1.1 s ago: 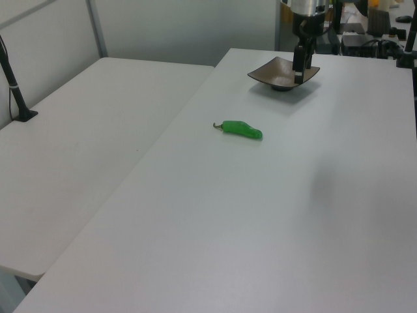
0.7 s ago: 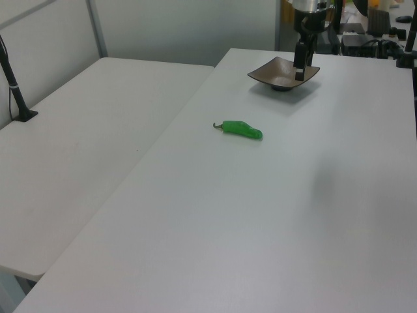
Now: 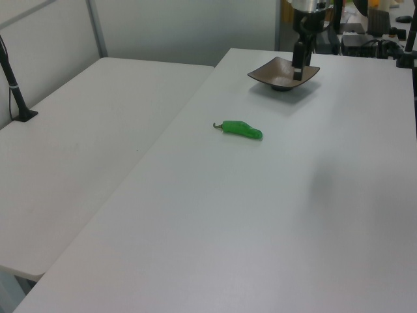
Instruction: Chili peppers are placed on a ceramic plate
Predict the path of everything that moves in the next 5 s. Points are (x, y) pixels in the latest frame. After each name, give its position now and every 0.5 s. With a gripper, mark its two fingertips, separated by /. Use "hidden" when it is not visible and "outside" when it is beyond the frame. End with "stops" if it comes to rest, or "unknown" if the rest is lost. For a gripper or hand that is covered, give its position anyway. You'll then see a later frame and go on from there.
green chili pepper: (240, 129) (240, 129) (240, 129) (240, 129) (240, 129) (240, 129) (238, 127) (242, 114) (254, 89) (271, 67) (282, 62)
gripper: (305, 66)/(298, 80) (278, 69)/(265, 80) (262, 80)/(248, 89) (253, 100)/(239, 110) (248, 111)/(234, 121) (247, 123)/(234, 133) (241, 128)/(236, 132) (243, 113)/(239, 117) (255, 90)/(251, 94) (273, 67)/(270, 70) (285, 58)/(280, 62)

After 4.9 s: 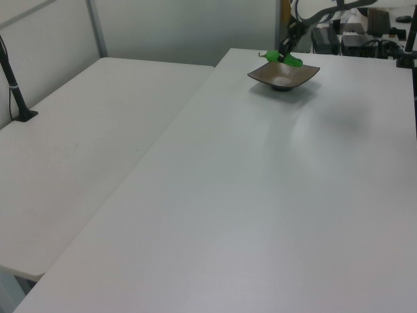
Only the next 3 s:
green chili pepper: (283, 59) (281, 76) stops
gripper: (285, 58)/(281, 61) (286, 54)/(275, 64) (292, 58)/(283, 66) (298, 62)/(286, 67) (304, 60)/(292, 65) (309, 62)/(297, 69) (305, 66)/(294, 76)

